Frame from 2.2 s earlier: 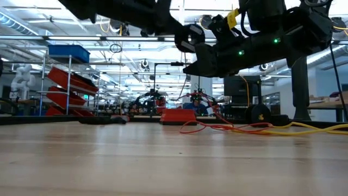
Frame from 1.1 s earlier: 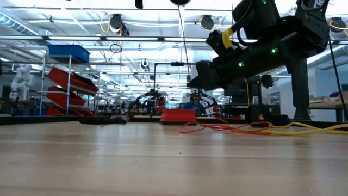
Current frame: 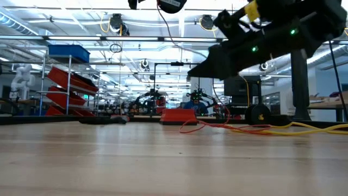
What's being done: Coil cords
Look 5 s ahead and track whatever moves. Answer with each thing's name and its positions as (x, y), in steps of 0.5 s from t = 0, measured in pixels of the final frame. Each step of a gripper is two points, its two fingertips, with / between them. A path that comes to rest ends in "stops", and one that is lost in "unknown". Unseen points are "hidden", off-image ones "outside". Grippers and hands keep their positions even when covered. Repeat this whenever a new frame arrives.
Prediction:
black spool: (171, 3) (171, 5) (171, 5) (171, 6) (164, 32) (157, 58) (156, 79) (175, 79) (187, 73) (193, 62) (195, 51)
red cord: (219, 106) (220, 106) (219, 106) (219, 107) (220, 109) (222, 110) (223, 111) (222, 111) (219, 112) (216, 118) (215, 122)
robot's left gripper: outside outside outside outside (161, 12)/(161, 12) (148, 41)/(148, 41) (158, 71)/(158, 71) (174, 69)/(174, 69) (186, 63)/(186, 63) (190, 54)/(190, 54) (192, 44)/(192, 44)
robot's right gripper: (190, 75)/(192, 74) (196, 72)/(197, 71) (200, 68)/(201, 68) (201, 73)/(201, 73) (212, 74)/(212, 74) (213, 69)/(213, 69) (206, 56)/(206, 56) (202, 45)/(202, 45) (193, 45)/(193, 45) (188, 59)/(188, 59) (187, 74)/(187, 74)

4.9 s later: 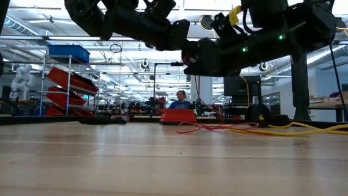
black spool: (195, 54) (194, 38) (176, 62) (169, 81) (171, 84) (176, 79) (182, 73) (191, 63) (198, 52) (190, 28) (172, 26)
red cord: (215, 122) (215, 121) (215, 122) (215, 122) (214, 120) (213, 116) (212, 113) (212, 112) (213, 114) (215, 112) (215, 109)
robot's left gripper: (192, 45)/(192, 45) (191, 31)/(191, 31) (175, 57)/(175, 57) (169, 71)/(169, 71) (174, 73)/(174, 73) (177, 73)/(177, 73) (181, 64)/(181, 64) (189, 54)/(189, 54) (193, 45)/(193, 45) (186, 25)/(186, 25) (171, 20)/(171, 20)
robot's right gripper: (187, 71)/(187, 71) (189, 82)/(189, 82) (190, 85)/(190, 85) (189, 84)/(189, 84) (185, 77)/(185, 77) (181, 69)/(181, 69) (175, 60)/(175, 60) (177, 64)/(177, 64) (185, 66)/(185, 66) (189, 73)/(189, 73) (188, 74)/(188, 74)

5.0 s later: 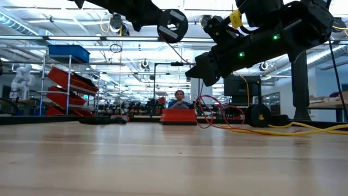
black spool: (172, 26) (160, 50) (162, 87) (176, 87) (184, 75) (190, 66) (195, 59) (198, 58) (200, 62) (199, 59) (198, 43)
red cord: (215, 109) (215, 109) (216, 105) (217, 100) (217, 99) (217, 97) (219, 95) (220, 95) (220, 97) (220, 96) (218, 94)
robot's left gripper: (171, 20)/(171, 20) (163, 41)/(163, 41) (164, 77)/(164, 77) (177, 76)/(177, 76) (183, 54)/(183, 54) (188, 53)/(188, 53) (195, 40)/(195, 40) (195, 48)/(195, 48) (199, 52)/(199, 52) (196, 48)/(196, 48) (194, 38)/(194, 38)
robot's right gripper: (188, 74)/(188, 74) (188, 76)/(188, 76) (184, 72)/(184, 72) (184, 68)/(184, 68) (182, 61)/(182, 61) (182, 55)/(182, 55) (182, 59)/(182, 59) (181, 56)/(181, 56) stops

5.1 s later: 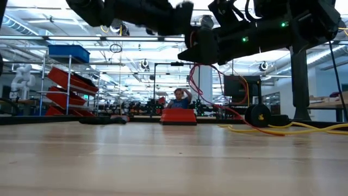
black spool: (198, 39) (189, 16) (168, 6) (155, 3) (153, 5) stops
red cord: (217, 93) (202, 92) (193, 96) (186, 100) (209, 105) (256, 94) (296, 87) (177, 128) stops
robot's left gripper: (194, 31)/(194, 31) (187, 6)/(187, 6) outside outside outside outside outside stops
robot's right gripper: (181, 57)/(181, 57) (184, 70)/(184, 70) (184, 74)/(184, 74) (191, 94)/(191, 94) (210, 117)/(210, 117) (267, 111)/(265, 111) outside outside (306, 76)/(301, 79) (215, 87)/(214, 90) (189, 121)/(189, 124)

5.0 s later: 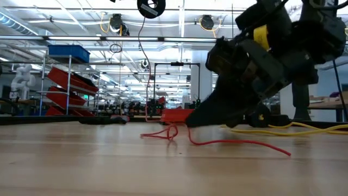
red cord: (176, 127) (167, 127) (162, 128) (161, 128) (158, 128) (153, 127) (150, 126) (150, 126) (149, 126) (148, 127) (159, 129)
robot's right gripper: (189, 118)/(188, 121) (181, 120)/(181, 123) (175, 128)/(176, 130) (176, 131)/(178, 134) (176, 118)/(179, 124) (175, 120)/(180, 127) (157, 125)/(161, 132) (156, 116)/(161, 123) (156, 115)/(160, 124) (142, 120)/(147, 128) (150, 129)/(151, 132)

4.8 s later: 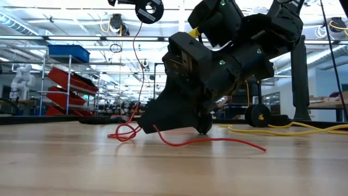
red cord: (147, 127) (183, 131) (228, 125) (248, 90) (265, 63) (271, 66) (278, 69) (275, 79) (238, 120) (230, 128) (230, 127)
robot's right gripper: (145, 124)/(148, 129) (182, 140)/(182, 140) outside outside outside outside outside outside outside (275, 24)/(273, 31) (183, 58)/(186, 58)

